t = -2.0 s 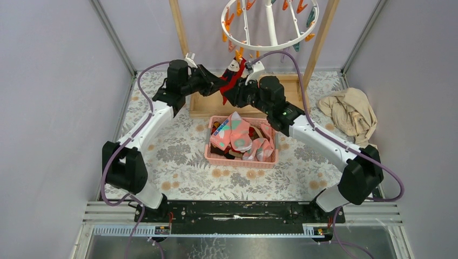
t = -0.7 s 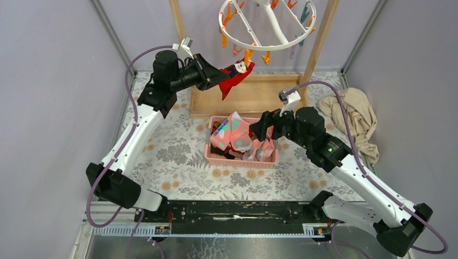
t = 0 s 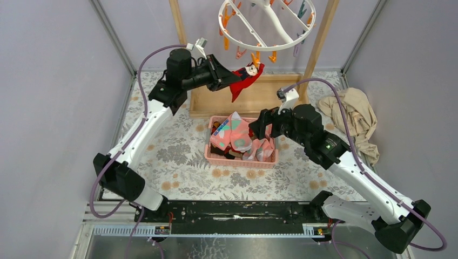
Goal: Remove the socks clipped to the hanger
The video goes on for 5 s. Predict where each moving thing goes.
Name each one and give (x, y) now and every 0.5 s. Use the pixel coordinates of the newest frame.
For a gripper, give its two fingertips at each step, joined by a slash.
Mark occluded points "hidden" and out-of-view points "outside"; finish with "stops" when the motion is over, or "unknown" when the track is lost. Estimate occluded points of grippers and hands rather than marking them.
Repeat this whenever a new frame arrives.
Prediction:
red Christmas sock: (245, 80) (256, 80) (259, 79) (253, 79) (243, 79) (239, 80) (233, 77) (228, 75) (231, 77) (234, 79) (235, 79)
robot's left gripper: (240, 80)/(242, 78) (255, 81)/(256, 80) (254, 81)/(255, 79) (242, 80)/(244, 78) (236, 80)/(238, 78) (234, 82)/(235, 80) (232, 82)/(234, 80) stops
robot's right gripper: (250, 124)/(268, 118) (258, 119)/(278, 113) (259, 119)/(280, 114) (257, 119)/(277, 114) (245, 105)/(265, 99) (244, 97)/(264, 93) (235, 83)/(254, 78) (233, 69)/(254, 66) (239, 62)/(257, 60) (240, 57)/(254, 55) (242, 53)/(253, 52)

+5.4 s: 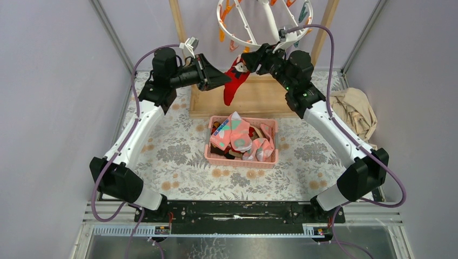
red Christmas sock: (236, 79) (245, 78) (257, 76) (256, 79) (254, 80) (252, 83) (254, 79) (255, 78) (255, 78) (255, 82) (256, 83)
robot's left gripper: (231, 80)/(232, 78) (230, 74)/(231, 72) (227, 72)/(227, 70) (226, 79)/(227, 75) (226, 83)/(228, 79) (224, 86)/(230, 78) (224, 97)/(231, 88) (234, 100)/(242, 94) (237, 101)/(246, 95) (239, 94)/(246, 89) (243, 92)/(244, 91)
robot's right gripper: (243, 53)/(252, 52) (243, 54)/(254, 53) (248, 55)/(257, 54) (247, 63)/(262, 61) (245, 80)/(259, 77) (246, 82)/(247, 82) (247, 71)/(248, 71) (246, 70)/(246, 70) (245, 71)/(245, 71) (244, 77)/(244, 77) (244, 79)/(244, 79)

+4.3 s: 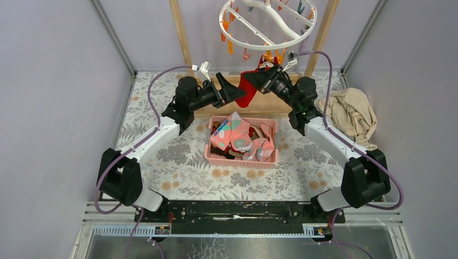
robot's left gripper: (238, 98)/(247, 92) (243, 91)/(244, 90) (241, 95)/(246, 91) (237, 107)/(245, 102) (242, 99)/(245, 96) (245, 102)/(248, 98) (248, 98)/(249, 97) (249, 94)/(249, 94) (244, 96)/(244, 96) (235, 89)/(235, 88) (231, 90)/(231, 90)
robot's right gripper: (244, 74)/(244, 74) (244, 78)/(244, 78) (244, 79)/(244, 79) (244, 78)/(244, 78) (244, 77)/(244, 77) (244, 76)/(244, 76) (244, 76)/(244, 76) (245, 81)/(247, 81) (248, 88)/(257, 87) (248, 89)/(260, 86) (257, 85)/(270, 82)

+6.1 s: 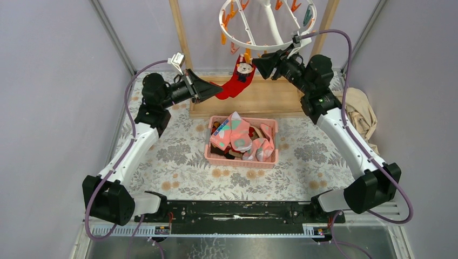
red Christmas sock: (238, 79) (235, 79) (230, 79) (237, 79) (252, 79) (254, 78) (253, 76) (248, 75) (247, 75) (246, 76) (243, 76)
robot's left gripper: (224, 89)/(224, 88) (223, 90)/(223, 90) (222, 90)/(222, 89) (227, 88)/(227, 88) (242, 83)/(242, 82) (241, 80)/(242, 79) stops
robot's right gripper: (253, 59)/(263, 55) (247, 58)/(256, 54) (239, 60)/(248, 57) (256, 54)/(266, 53) (279, 51)/(290, 52) (272, 60)/(282, 57) (269, 63)/(279, 59) (262, 63)/(271, 59) (257, 63)/(266, 59) (250, 64)/(258, 59) (249, 61)/(258, 57)

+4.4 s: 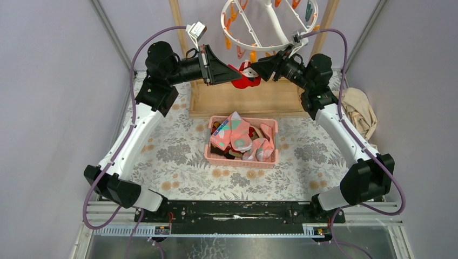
red Christmas sock: (246, 76) (243, 76) (241, 77) (241, 81) (242, 83) (242, 84) (243, 85) (242, 89) (242, 92) (226, 124) (235, 111)
white round clip hanger: (269, 20) (262, 18) (259, 18) (251, 19) (251, 21) (251, 21) (251, 20) (251, 20) (250, 20) (253, 20) (246, 22)
robot's left gripper: (242, 75)/(242, 75) (240, 78)/(240, 77) (238, 79)/(238, 79) (235, 90)/(235, 90) (235, 92)/(235, 91) (235, 92)/(235, 92) (235, 94)/(235, 94) (233, 100)/(233, 100) (232, 105)/(232, 105) stops
robot's right gripper: (251, 64)/(259, 60) (249, 61)/(258, 57) (247, 58)/(255, 55) (246, 54)/(254, 51) (247, 54)/(252, 51) (243, 59)/(249, 56) (246, 56)/(249, 54) (246, 55)/(249, 53) (246, 53)/(253, 51) (248, 53)/(252, 52) (245, 60)/(256, 57)

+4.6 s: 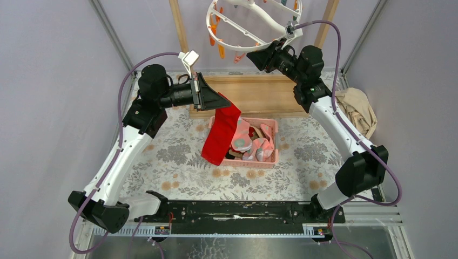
red Christmas sock: (222, 132) (237, 108) (242, 123) (246, 136) (250, 137) stops
white round clip hanger: (254, 20) (245, 22) (261, 28) (275, 33) (277, 27) (280, 20) (281, 20) (282, 21) (284, 23) stops
wooden hanger stand: (252, 77) (252, 77) (256, 73) (259, 69) (259, 72) (258, 77) stops
robot's left gripper: (232, 104)/(232, 104) (233, 106)/(233, 106) (242, 114)/(242, 114) (250, 130)/(255, 128) (251, 128)/(258, 126) (243, 132)/(257, 130) (236, 133)/(251, 133) (223, 117)/(241, 118) (203, 113)/(222, 113) (186, 125)/(205, 122) (180, 128)/(199, 125)
robot's right gripper: (248, 53)/(253, 52) (247, 64)/(259, 62) (258, 75)/(272, 73) (260, 88)/(274, 86) (256, 80)/(273, 79) (261, 68)/(279, 69) (259, 61)/(277, 56) (267, 76)/(285, 72) (271, 103)/(289, 102) (276, 110)/(295, 110) (280, 116)/(299, 118)

